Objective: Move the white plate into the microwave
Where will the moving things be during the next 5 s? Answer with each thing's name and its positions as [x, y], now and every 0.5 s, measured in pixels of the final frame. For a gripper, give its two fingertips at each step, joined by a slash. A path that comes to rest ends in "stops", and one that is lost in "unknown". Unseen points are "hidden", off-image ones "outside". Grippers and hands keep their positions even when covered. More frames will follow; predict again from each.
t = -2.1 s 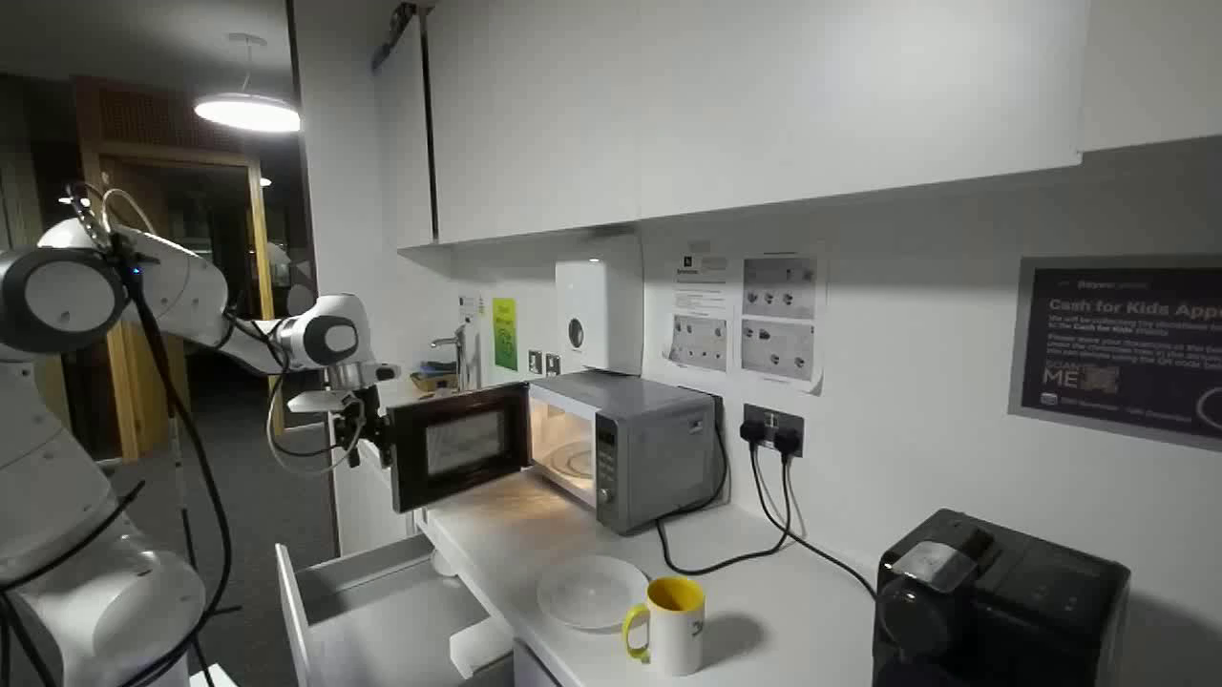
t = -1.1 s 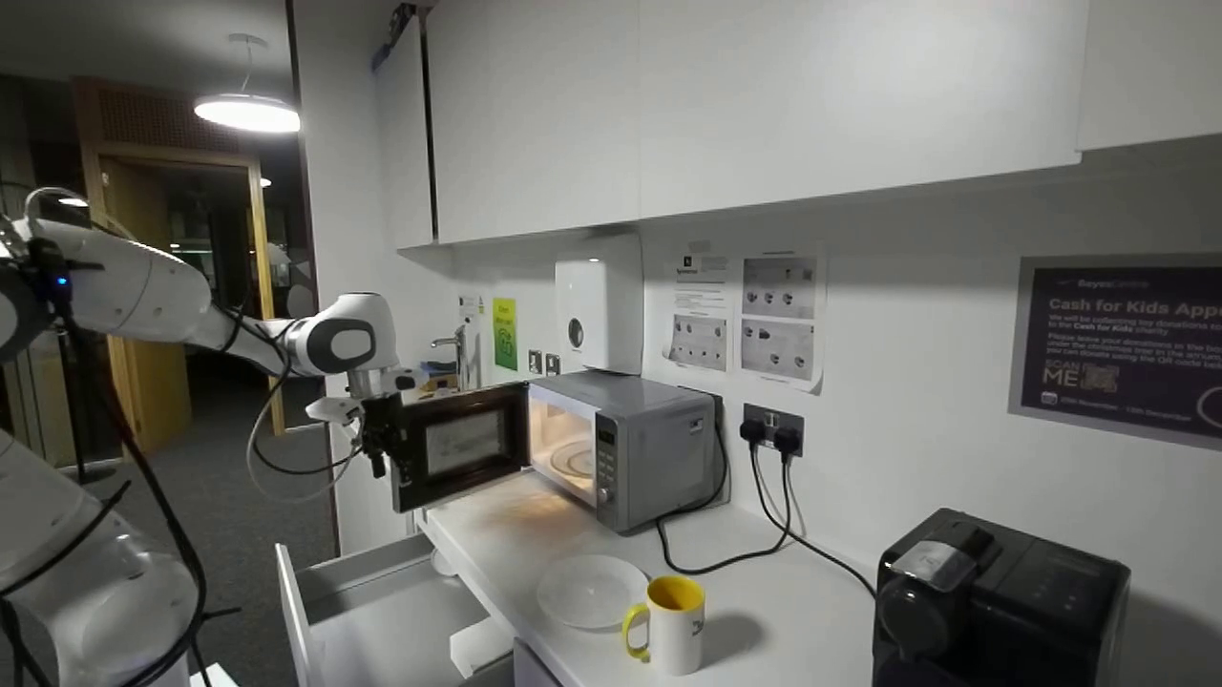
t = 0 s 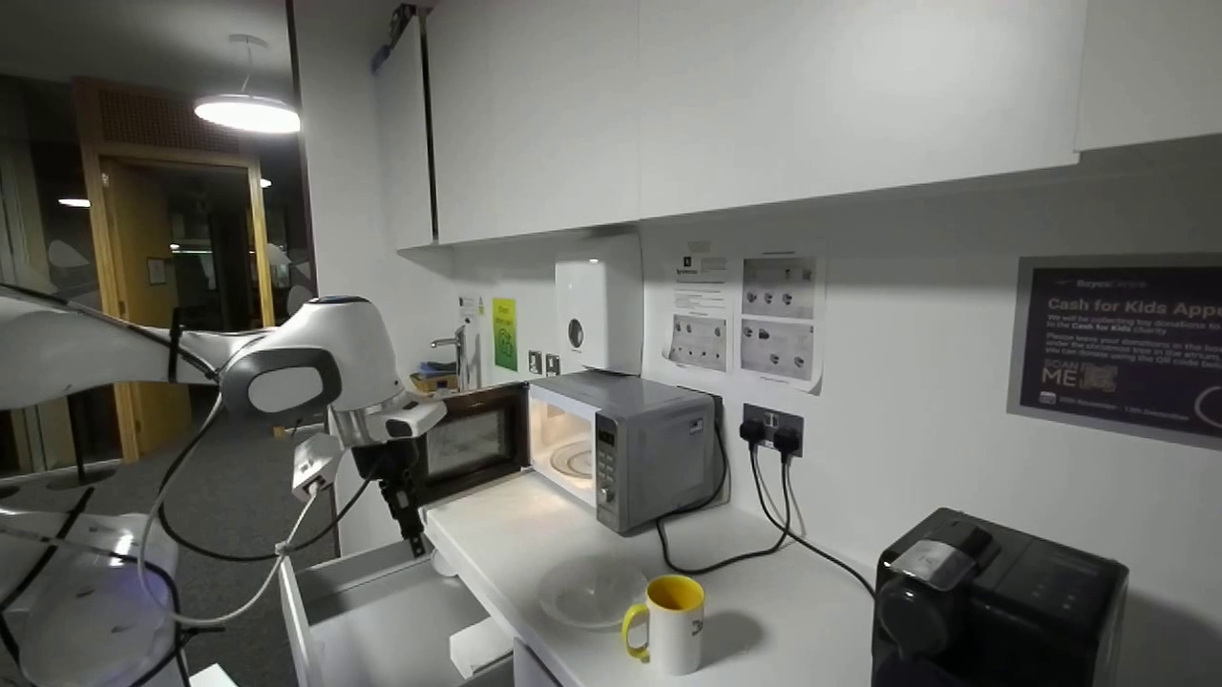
gripper: [423, 555]/[411, 526] [464, 568]/[448, 534] [509, 576]/[499, 539] [514, 577]/[504, 539] [531, 590]/[524, 549] [573, 597]/[569, 553] [578, 594]/[578, 544] [570, 609]/[569, 554] [568, 624]/[565, 566] stops

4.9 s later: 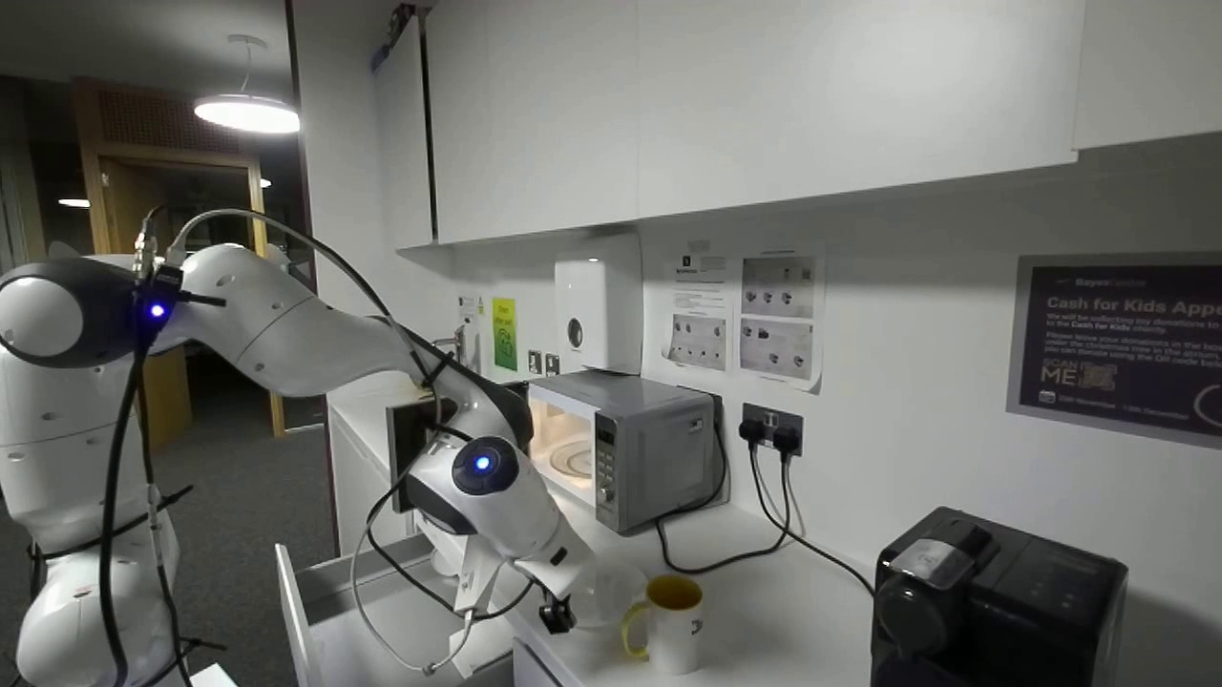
gripper: [571, 624]/[571, 565] [572, 638]/[576, 577] [574, 656]/[577, 594] [579, 647]/[581, 585] [579, 654]/[581, 590] [583, 645]/[582, 583] [583, 637]/[580, 576] [582, 625]/[579, 584] [582, 614]/[581, 607] [587, 592]/[587, 590] [573, 535]/[572, 533]

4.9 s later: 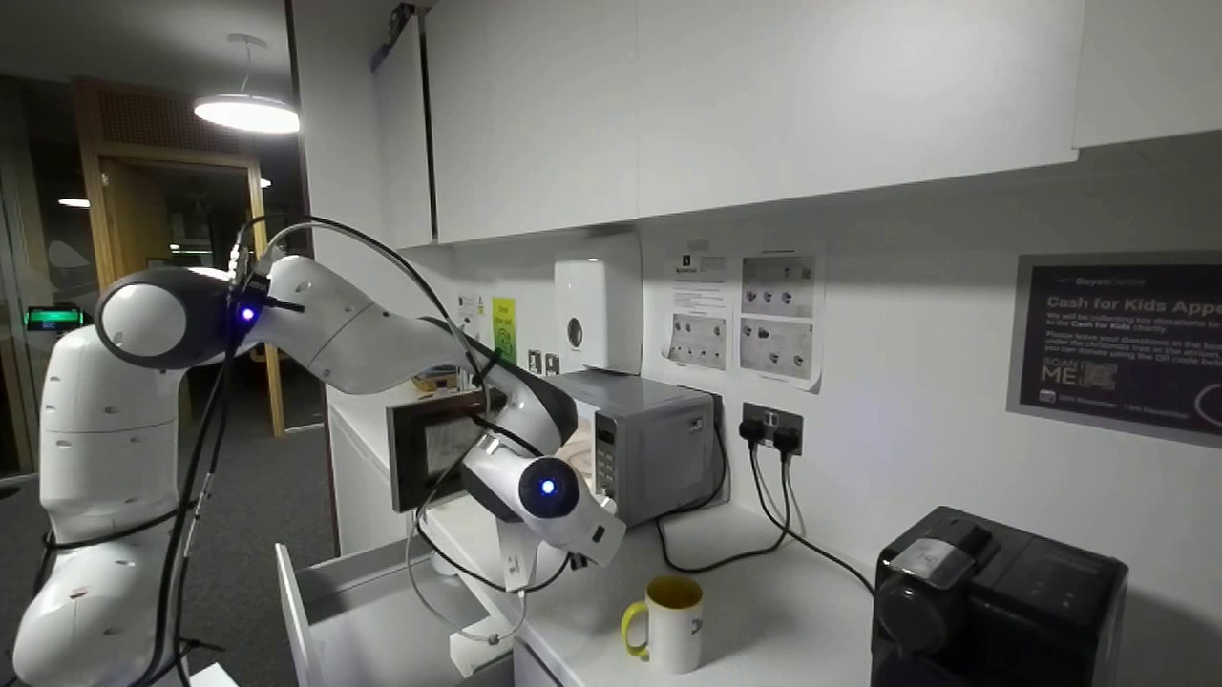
gripper: [575, 542]/[575, 540] [555, 501]/[554, 499] [533, 486]/[533, 484] [533, 480]/[533, 478] [536, 478]/[536, 476] [535, 483]/[535, 482] [538, 488]/[538, 487] [539, 487]/[539, 486] [530, 478]/[530, 477] [529, 472]/[529, 470] [527, 469]/[527, 467]

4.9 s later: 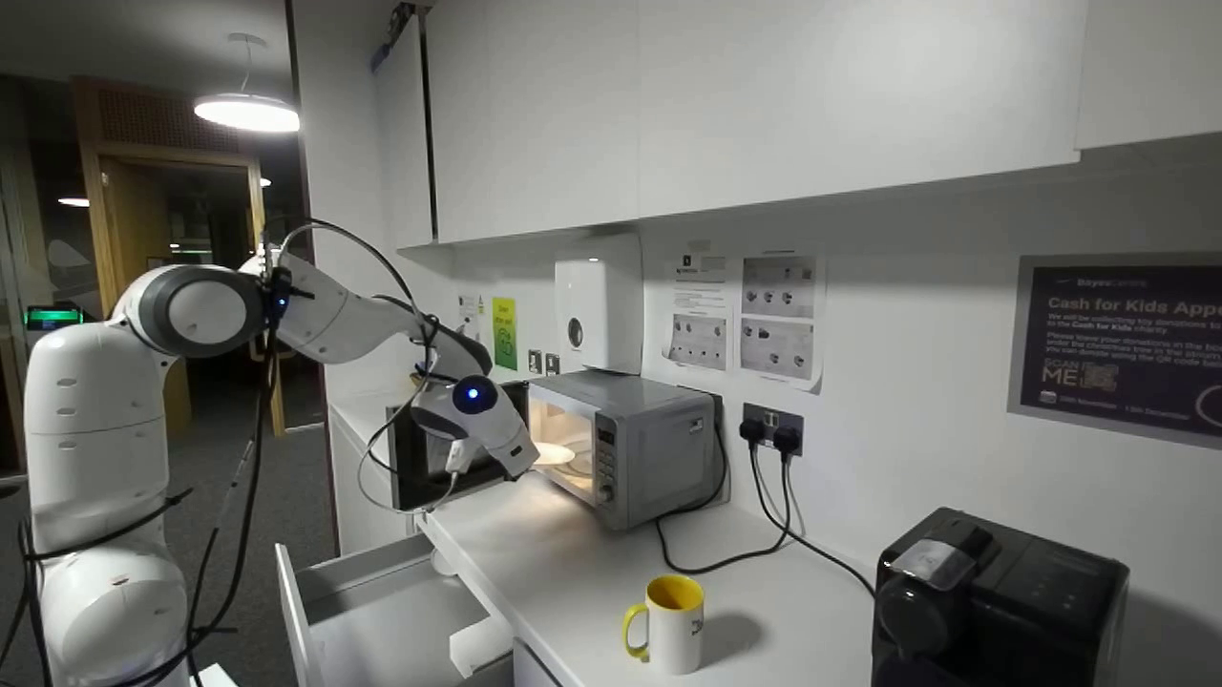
white plate: [538, 454] [543, 458] [547, 459] [549, 458] [551, 457] [554, 458] [557, 454] [561, 444] [568, 444] [574, 445] [579, 447]
gripper: [526, 469]/[526, 467] [530, 476]/[531, 474] [535, 468]/[536, 466] [537, 461]/[537, 459] [537, 464]/[537, 462] [536, 476]/[536, 474] [540, 468]/[541, 467] [545, 459]/[545, 457] [552, 459]/[552, 458] [559, 463]/[559, 461] [564, 466]/[565, 464]

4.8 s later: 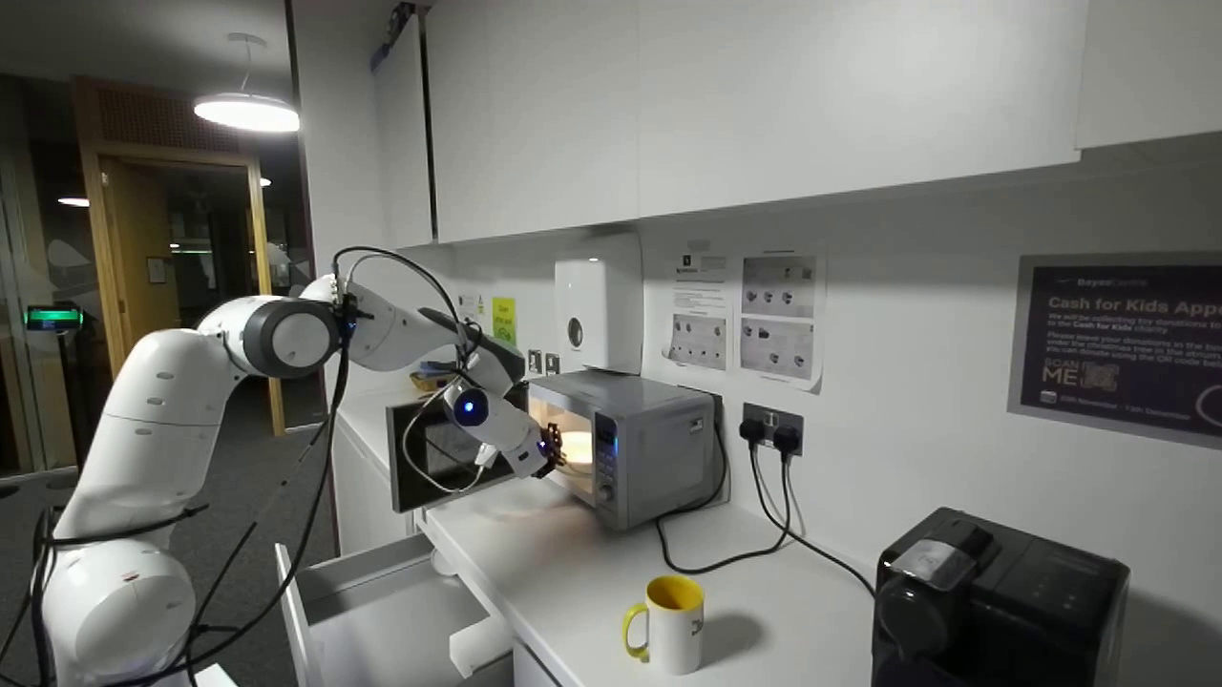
gripper: [564, 464]/[564, 463] [564, 465]/[564, 463] [569, 463]/[569, 462] [574, 464]/[574, 462] [575, 463]/[576, 462] [575, 464]/[576, 463] [582, 466]/[582, 464] [583, 470]/[584, 469] [584, 470]/[584, 469] [583, 471]/[584, 466] [579, 471]/[583, 446]

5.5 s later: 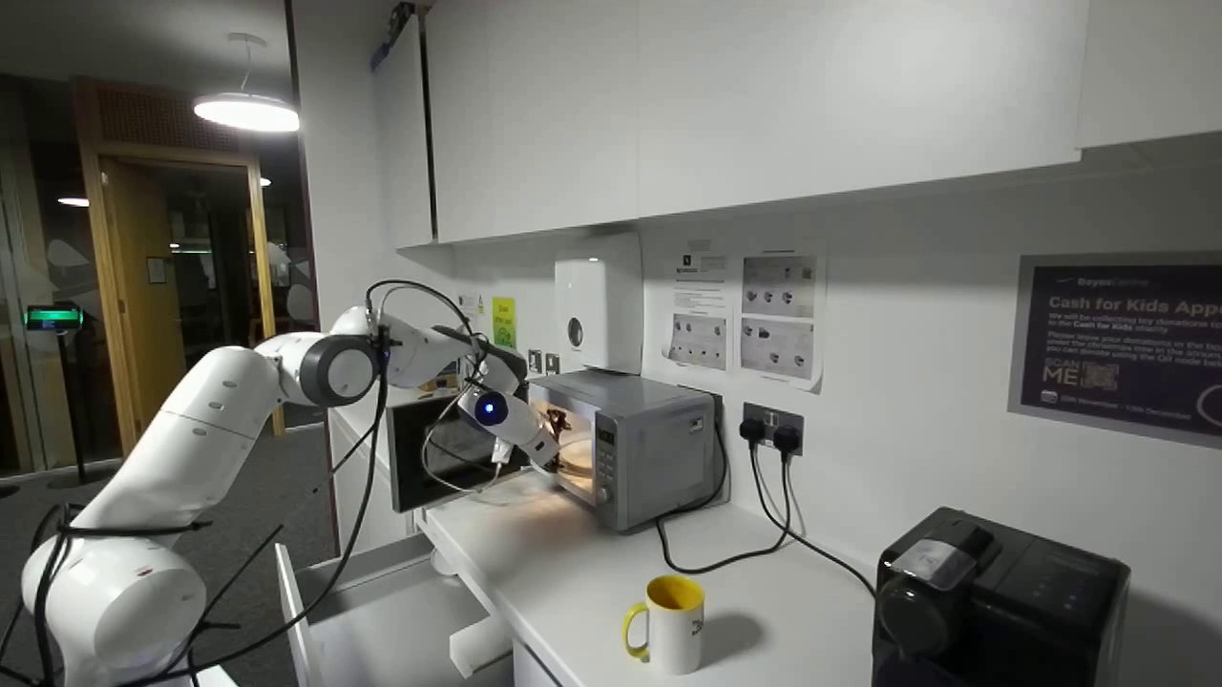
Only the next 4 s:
gripper: [563, 466]/[568, 432] [558, 467]/[563, 434] [549, 470]/[555, 436] [541, 467]/[546, 433] [533, 466]/[537, 432] [528, 471]/[533, 434] [523, 486]/[530, 446] [505, 524]/[515, 482] [496, 544]/[503, 504]

